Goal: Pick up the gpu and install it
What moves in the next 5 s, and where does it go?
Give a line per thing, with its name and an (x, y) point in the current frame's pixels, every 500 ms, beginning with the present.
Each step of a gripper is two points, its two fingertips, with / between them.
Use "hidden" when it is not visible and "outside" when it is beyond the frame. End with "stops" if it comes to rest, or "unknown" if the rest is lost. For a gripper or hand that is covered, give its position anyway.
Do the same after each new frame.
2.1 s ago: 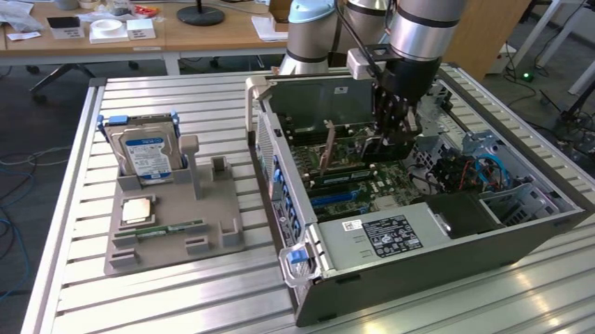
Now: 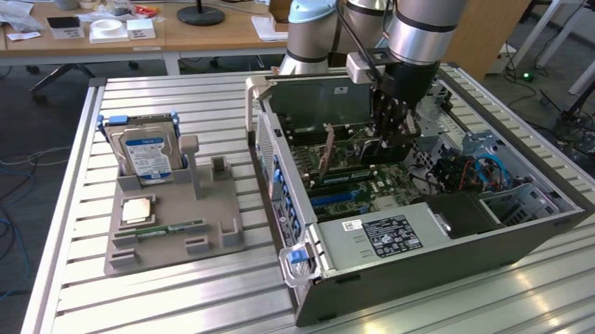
graphics card with metal bracket: (369, 150) (368, 151) (367, 151) (366, 152) (364, 153) (364, 154) (362, 157) (361, 160) (361, 161) stops
gripper: (376, 147)/(380, 154) (376, 148)/(380, 154) (376, 148)/(380, 155) (373, 149)/(377, 156) (371, 149)/(375, 156) (371, 150)/(375, 157) (370, 153)/(373, 160) (368, 156)/(372, 163) (368, 157)/(372, 164) stops

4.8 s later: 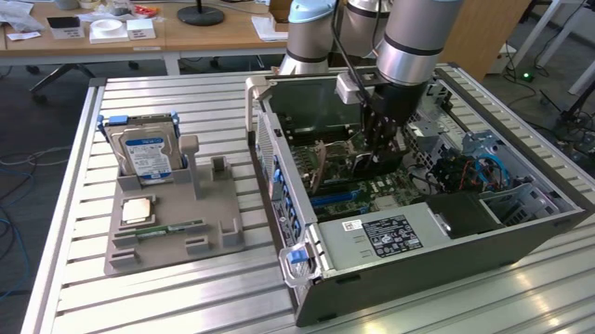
graphics card with metal bracket: (361, 164) (359, 166) (357, 167) (354, 167) (351, 168) (350, 169) (349, 170) stops
gripper: (368, 161)/(372, 168) (367, 162)/(370, 169) (364, 163)/(368, 170) (361, 163)/(365, 170) (359, 164)/(362, 171) (358, 165)/(362, 172) (358, 166)/(361, 173) (356, 166)/(359, 174) stops

